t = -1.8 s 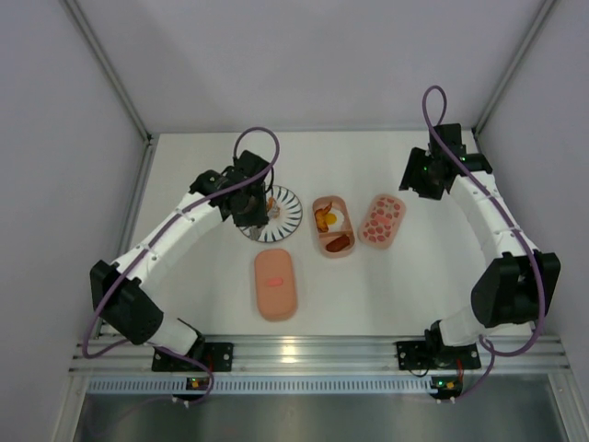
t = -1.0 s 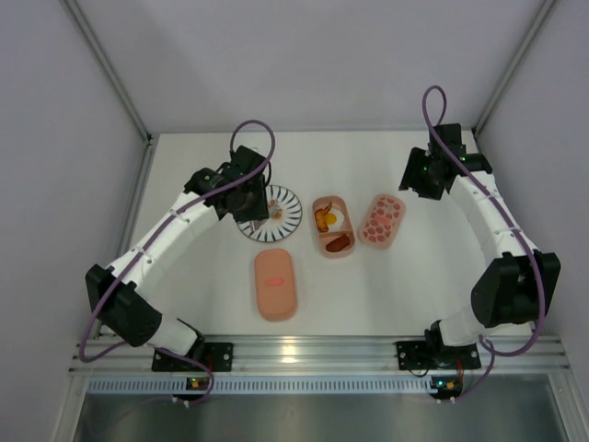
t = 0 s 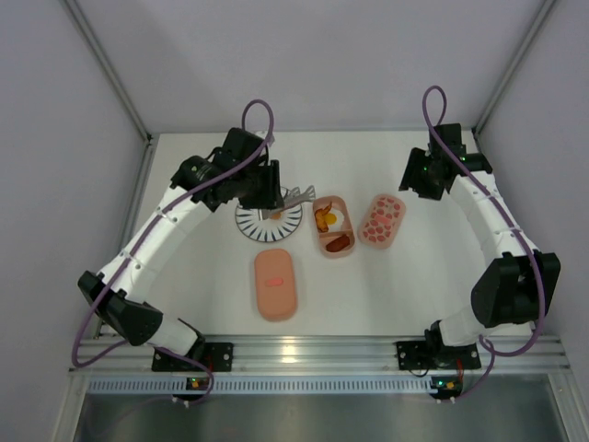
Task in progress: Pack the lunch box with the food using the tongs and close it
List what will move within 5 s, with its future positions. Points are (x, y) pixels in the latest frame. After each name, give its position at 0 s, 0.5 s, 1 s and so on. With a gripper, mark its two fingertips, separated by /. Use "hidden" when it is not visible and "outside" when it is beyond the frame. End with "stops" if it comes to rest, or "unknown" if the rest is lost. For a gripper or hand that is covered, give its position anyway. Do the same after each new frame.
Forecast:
metal tongs: (286, 203) (316, 221) (317, 227) (316, 231) (315, 234) (315, 237) stops
robot's left gripper: (270, 205)/(282, 205) (294, 218)/(306, 221) (298, 222)/(309, 226) (296, 227)/(307, 232) (297, 231)/(307, 236) (298, 232)/(308, 237) (299, 233)/(309, 239) (300, 234)/(310, 240) (303, 232)/(313, 239) stops

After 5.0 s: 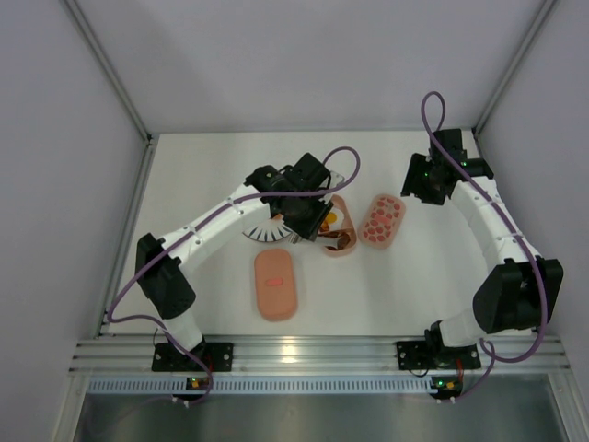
metal tongs: (316, 240) (318, 237) (319, 233) (320, 230) (322, 223) (315, 207) (313, 202) (314, 203) (316, 205) (319, 207) (321, 209)
reddish-brown meat piece: (339, 242) (340, 240) (342, 236) (344, 231) (347, 223) (335, 205) (329, 199) (329, 200) (331, 203) (332, 209) (333, 215)
robot's left gripper: (305, 234)/(313, 239) (307, 229)/(315, 235) (308, 226)/(315, 231) (308, 224)/(316, 229) (308, 217)/(317, 222) (299, 204)/(307, 207) (301, 201)/(310, 204) (301, 201)/(310, 204) (304, 202)/(313, 205) (309, 206)/(318, 210) (307, 207)/(321, 211)

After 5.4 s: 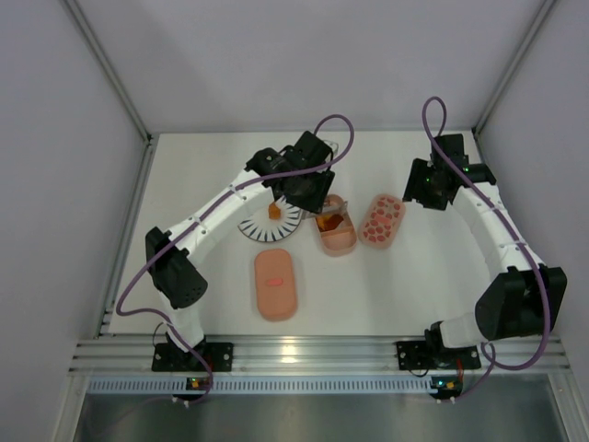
metal tongs: (323, 211) (322, 218) (320, 222) (314, 217) (310, 213) (291, 195) (273, 197) (269, 206) (271, 214) (272, 213) (266, 213)
orange fried chicken piece: (274, 210) (274, 210) (274, 210) (274, 210) (274, 210) (274, 210) (274, 210) hidden hidden hidden (273, 196)
robot's left gripper: (307, 206)/(320, 211) (307, 216)/(316, 220) (310, 218)/(319, 221) (301, 212)/(311, 215) (298, 210)/(308, 213) (282, 193)/(294, 196) (255, 194)/(273, 194) (258, 211)/(274, 212) (261, 216)/(275, 217) (265, 217)/(275, 217) (260, 211)/(270, 212)

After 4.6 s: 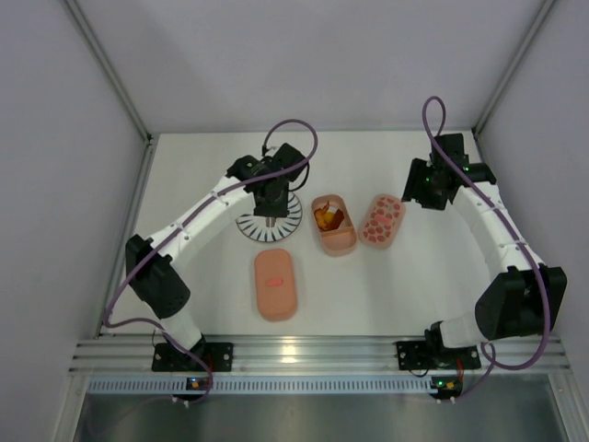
metal tongs: (272, 212) (263, 214) (282, 224) (303, 234) (313, 241) (312, 244) (311, 244) (310, 234) (294, 211) (214, 191) (200, 204)
orange fried chicken piece: hidden (273, 196) (305, 206) (329, 223) (340, 236) (338, 241) stops
robot's left gripper: (266, 214)/(276, 215) (253, 213)/(264, 214) (267, 224)/(277, 226) (291, 230)/(300, 234) (298, 238)/(306, 243) (297, 240)/(306, 244) (296, 241)/(305, 245) (295, 238)/(307, 244) (277, 193)/(288, 194) (196, 191)/(208, 184) (197, 219)/(212, 209)

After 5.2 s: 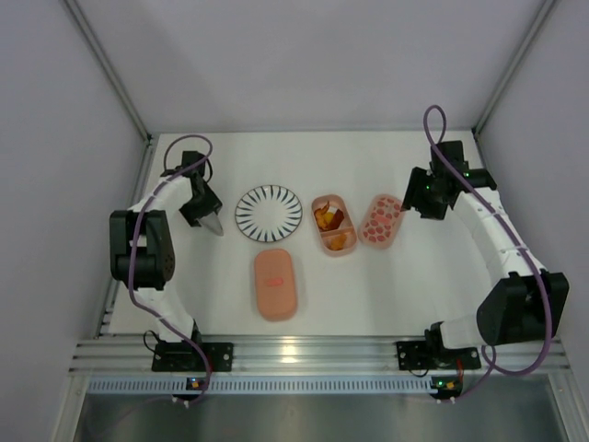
metal tongs: (204, 215) (202, 210) (199, 205) stops
strawberry-patterned lid: (382, 221) (382, 221) (382, 221) (382, 221) (382, 221) (381, 221) (379, 221) (376, 220) (373, 218) (369, 213) (365, 211)
robot's left gripper: (200, 225)/(215, 214) (237, 169)/(256, 160) (338, 165)/(354, 160) (368, 181)/(382, 176) (366, 202)/(381, 198) (360, 206)/(374, 203) (351, 205)/(360, 203) (353, 207)/(357, 206) stops
robot's right gripper: (403, 209)/(420, 215) (400, 207)/(417, 215) (395, 213)/(409, 225) (393, 213)/(406, 227) (392, 209)/(405, 222) (390, 205)/(402, 218) (389, 204)/(401, 217) (386, 202)/(397, 215) (381, 203)/(391, 215) (378, 190)/(386, 202) (372, 184)/(380, 195)

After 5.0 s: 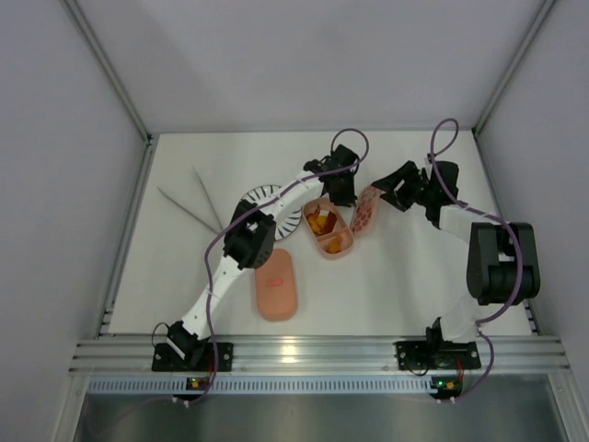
strawberry-patterned lid: (365, 211) (361, 210) (362, 210) (374, 216) (383, 221) (383, 221) (383, 222) (382, 222) (379, 222) (376, 221) (375, 218)
robot's left gripper: (350, 207)/(354, 207) (351, 208)/(355, 207) (353, 209)/(357, 209) (354, 210)/(358, 209) (354, 210)/(358, 210) (355, 211)/(359, 210) (357, 213)/(361, 213) stops
robot's right gripper: (372, 184)/(379, 195) (364, 181)/(372, 191) (360, 178)/(368, 189) (362, 175)/(371, 186) (392, 194)/(406, 205) (395, 232)/(411, 243) (393, 211)/(405, 224) (392, 211)/(404, 222) (386, 214)/(396, 224) (383, 212)/(389, 219) (375, 213)/(380, 218)

